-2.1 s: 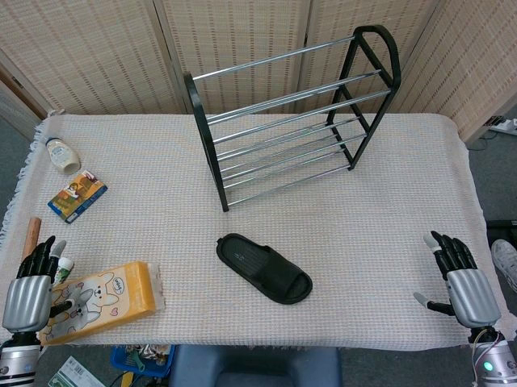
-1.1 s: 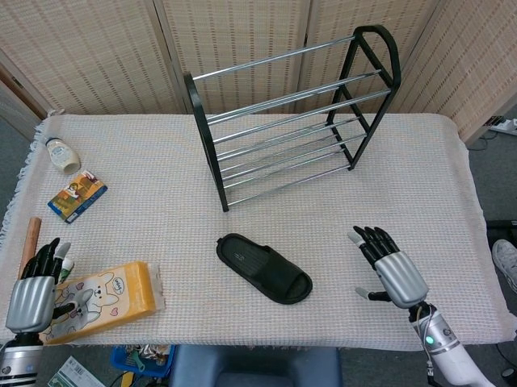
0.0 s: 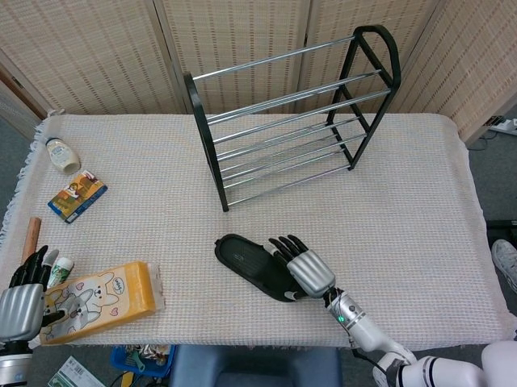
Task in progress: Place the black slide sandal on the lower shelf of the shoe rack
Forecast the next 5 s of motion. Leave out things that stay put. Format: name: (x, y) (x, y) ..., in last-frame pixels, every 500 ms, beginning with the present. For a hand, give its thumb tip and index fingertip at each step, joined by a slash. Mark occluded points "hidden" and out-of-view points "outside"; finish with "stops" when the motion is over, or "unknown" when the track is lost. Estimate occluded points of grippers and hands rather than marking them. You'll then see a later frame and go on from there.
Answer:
black slide sandal: (263, 268) (265, 258) (266, 257) (266, 257) (285, 257) (299, 248) (299, 248) (298, 248) (287, 263) (284, 275) (284, 274)
right robot hand: (285, 294)/(265, 244) (297, 268)/(281, 219) (289, 275)/(266, 233) (273, 290)/(242, 259) (304, 285)/(271, 254) (326, 267)/(299, 230) (350, 253)/(331, 220) (337, 247)/(318, 217) (307, 252)/(284, 224) (288, 281)/(259, 256) (290, 316)/(256, 298)

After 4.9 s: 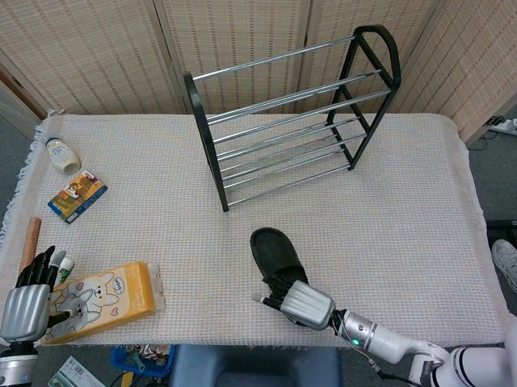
black slide sandal: (284, 275) (284, 268) (285, 263) (285, 263) (285, 263) (280, 261) (278, 259) (279, 255) (285, 249) (301, 222) (292, 193)
right robot hand: (287, 316)/(252, 297) (305, 318)/(273, 303) (330, 282)/(298, 256) (328, 276)/(299, 238) (317, 269)/(290, 229) (309, 265)/(284, 230) (306, 263)/(284, 232) (309, 260)/(289, 231) (318, 256)/(299, 229) (334, 237)/(320, 208) (321, 210)/(314, 183)

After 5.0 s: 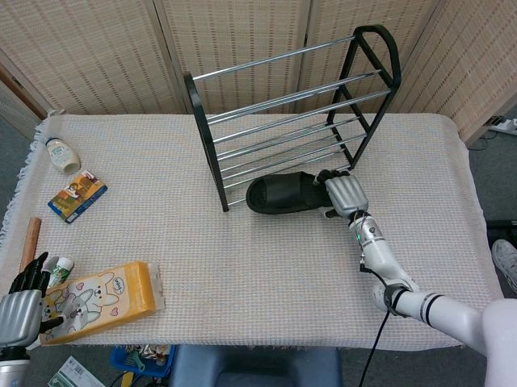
black slide sandal: (292, 193) (291, 172) (282, 164) (280, 167) (279, 168) (279, 168) (276, 168) (270, 165) (268, 164) (270, 164) (277, 160)
left robot hand: (76, 315)/(57, 256) (66, 314)/(48, 260) (68, 316)/(48, 261) (67, 317)/(48, 264) (69, 318)/(52, 264) stops
right robot hand: (321, 210)/(314, 183) (315, 192)/(314, 166) (305, 186)/(307, 160) (299, 190)/(302, 153) (311, 192)/(310, 151) (324, 191)/(319, 156) (321, 196)/(314, 162) (314, 203)/(303, 169) (312, 201)/(299, 167) (310, 201)/(298, 170) (309, 211)/(294, 181)

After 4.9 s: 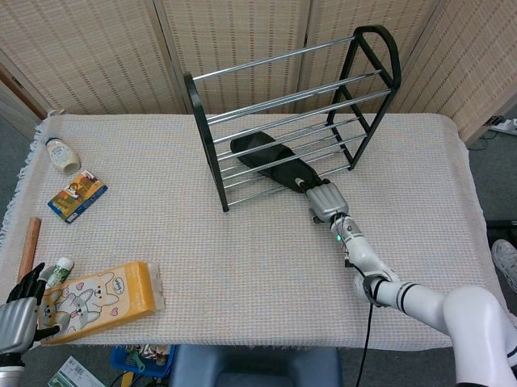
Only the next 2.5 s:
black slide sandal: (275, 161) (285, 156) stops
left robot hand: (71, 320)/(55, 266) (71, 320)/(55, 267) (69, 321)/(53, 268) (71, 319)/(54, 265) (78, 309)/(63, 256) (90, 296)/(74, 247)
right robot hand: (310, 210)/(296, 180) (302, 215)/(286, 185) (305, 210)/(292, 179) (313, 209)/(298, 177) (356, 223)/(348, 185) (412, 253)/(414, 207)

